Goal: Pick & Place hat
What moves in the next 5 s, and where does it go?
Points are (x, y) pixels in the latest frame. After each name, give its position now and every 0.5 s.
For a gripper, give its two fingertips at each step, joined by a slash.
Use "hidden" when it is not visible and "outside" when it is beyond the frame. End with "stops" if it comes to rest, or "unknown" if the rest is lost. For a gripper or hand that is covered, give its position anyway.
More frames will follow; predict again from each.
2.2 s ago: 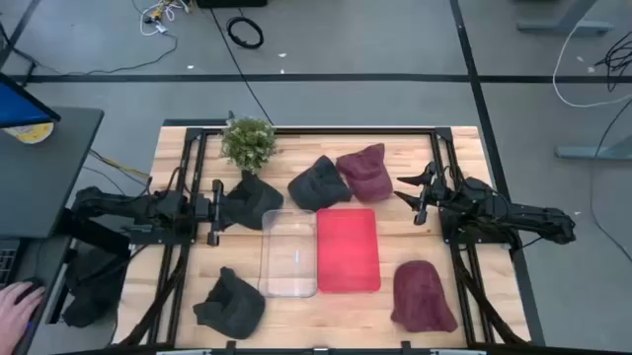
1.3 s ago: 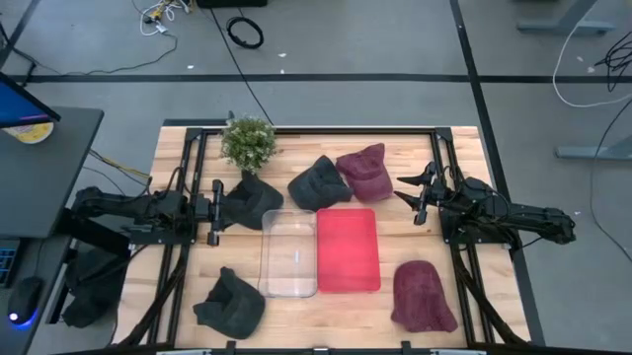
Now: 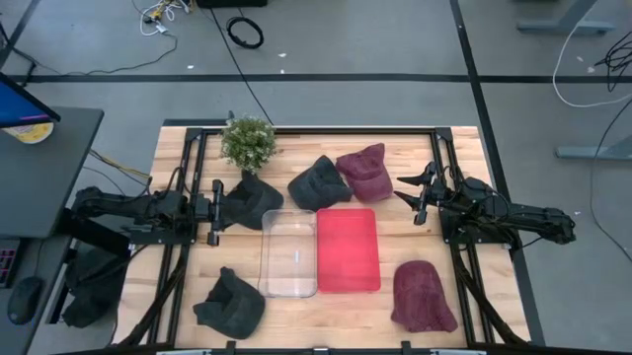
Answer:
robot's right gripper: (394, 191)/(396, 179) (394, 191)/(396, 179) (394, 191)/(396, 179) (393, 191)/(396, 179) (394, 191)/(396, 179) (394, 191)/(396, 179) (394, 191)/(396, 179) (393, 191)/(396, 179) (393, 192)/(397, 179) (435, 168)/(436, 155) (470, 162)/(464, 149)

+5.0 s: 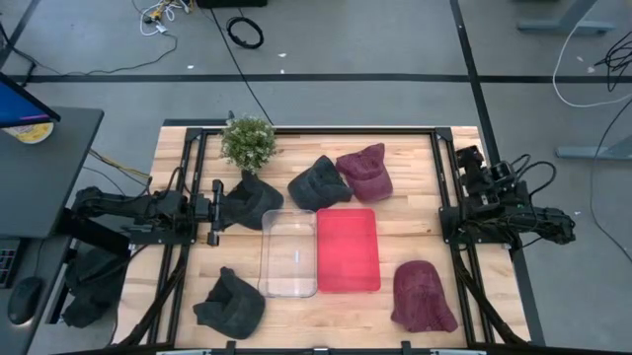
robot's right gripper: (470, 162)/(464, 149) (524, 180)/(512, 163) (517, 199)/(502, 182) (473, 205)/(456, 188) (441, 236)/(424, 218) (447, 271)/(428, 255) (404, 269)/(392, 250) (391, 278)/(384, 259) (392, 283)/(387, 265) (396, 284)/(394, 266) (418, 305)/(415, 287)

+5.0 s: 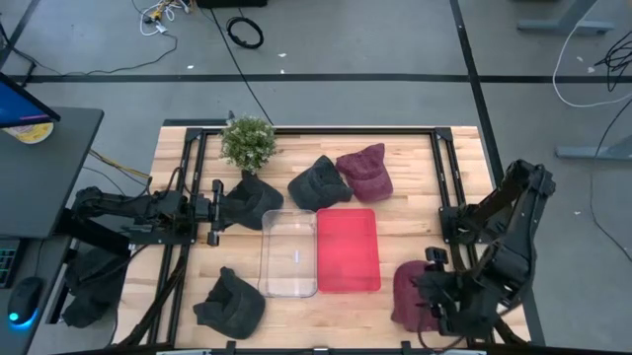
maroon cap: (422, 299) (422, 299) (422, 299) (422, 299) (422, 299) (422, 299) (420, 299) (417, 305) (414, 317) stops
robot's right gripper: (418, 305)/(415, 287) (429, 301)/(428, 284) (427, 294)/(426, 279) (425, 301)/(423, 286) (423, 304)/(420, 289) (419, 301)/(417, 285) (421, 292)/(420, 278) (419, 300)/(417, 286) (416, 315)/(412, 301) (413, 314)/(409, 299) (418, 308)/(418, 307)

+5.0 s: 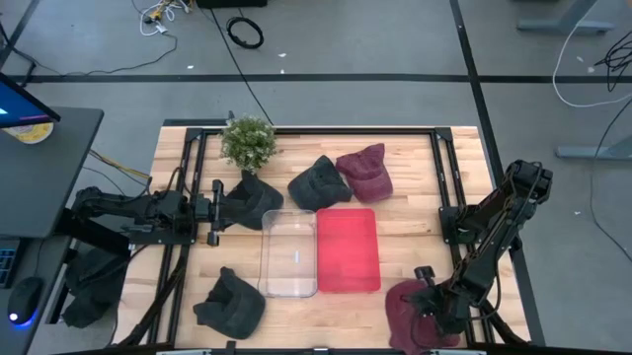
maroon cap: (417, 318) (411, 313) (384, 286) (354, 257) (342, 248) (345, 245) stops
robot's right gripper: (418, 308)/(418, 307) (414, 300)/(414, 300) (389, 272)/(389, 272) (360, 244)/(360, 244) (345, 237)/(345, 236) (348, 231)/(348, 231) (354, 232)/(354, 232) (352, 233)/(352, 229) (350, 235)/(351, 225) (348, 227)/(350, 213) (351, 212)/(353, 200)

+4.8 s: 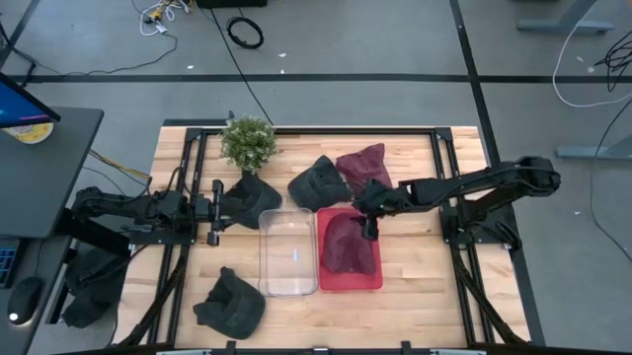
maroon cap: (367, 173) (367, 173) (367, 173) (367, 173) (368, 170) (368, 164) (366, 170) (362, 193) (357, 220) (353, 239) (351, 244)
robot's right gripper: (351, 219)/(352, 206) (353, 196)/(355, 184) (363, 178)/(365, 167) (369, 177)/(370, 166) (369, 176)/(369, 172) (368, 165)/(369, 164) (368, 172)/(368, 172) (365, 195)/(365, 195) (365, 222)/(365, 222) (355, 241)/(355, 241) (352, 247)/(352, 247)

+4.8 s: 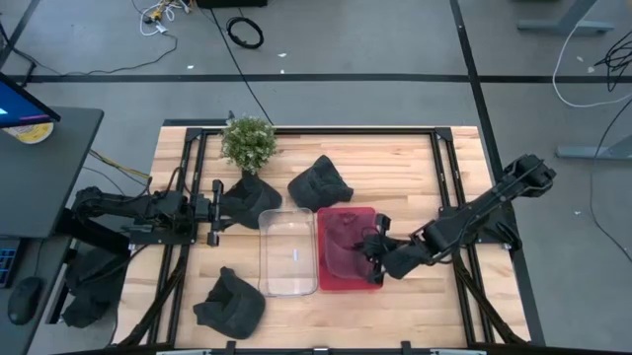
robot's right gripper: (352, 246)/(352, 246) (356, 246)/(356, 246) (347, 252)/(347, 252) (346, 253)/(346, 253) (346, 256)/(347, 251) (346, 259)/(348, 251) (345, 257)/(346, 249) (329, 238)/(330, 230) (320, 202)/(323, 195) (321, 184)/(325, 180) (319, 187)/(322, 182)

